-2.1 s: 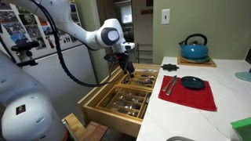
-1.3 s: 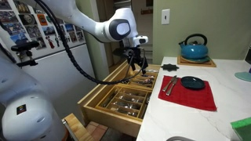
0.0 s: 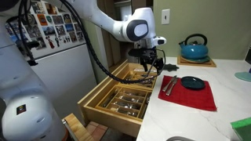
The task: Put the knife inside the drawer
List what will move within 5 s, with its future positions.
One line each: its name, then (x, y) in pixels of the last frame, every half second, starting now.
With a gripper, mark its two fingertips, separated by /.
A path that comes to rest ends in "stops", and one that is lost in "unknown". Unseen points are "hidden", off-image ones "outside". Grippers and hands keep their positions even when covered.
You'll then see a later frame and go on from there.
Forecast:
silver table knife: (170, 83) (170, 83) (170, 83) (170, 83) (170, 83) (170, 83) (170, 83) (169, 83) (167, 81) (153, 77) (134, 77)
gripper: (159, 75)/(147, 71) (163, 78)/(150, 75) (167, 81)/(154, 76) (171, 82)/(160, 78) (171, 83)/(165, 81) (171, 84)/(166, 83) (171, 84)/(167, 83) (170, 85)/(168, 84) (168, 82)/(166, 81) (155, 78)/(153, 78) (136, 79)/(134, 79)

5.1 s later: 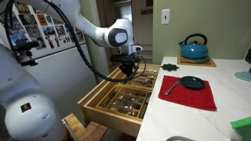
silver table knife: (129, 77) (118, 77) (114, 78) (111, 80) (108, 83) (108, 89) (108, 94) (110, 97) stops
gripper: (131, 80)/(130, 79) (119, 79)/(118, 79) (118, 79)/(117, 79) (115, 80)/(113, 80) (108, 85)/(106, 84) (107, 90)/(106, 90) (108, 95)/(107, 94) (110, 97)/(109, 96) (112, 97)/(110, 97) stops

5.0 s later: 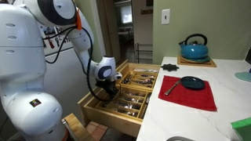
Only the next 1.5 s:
gripper: (113, 98)/(111, 97) (112, 94)/(111, 94) (113, 91)/(106, 90) (119, 86)/(108, 83)

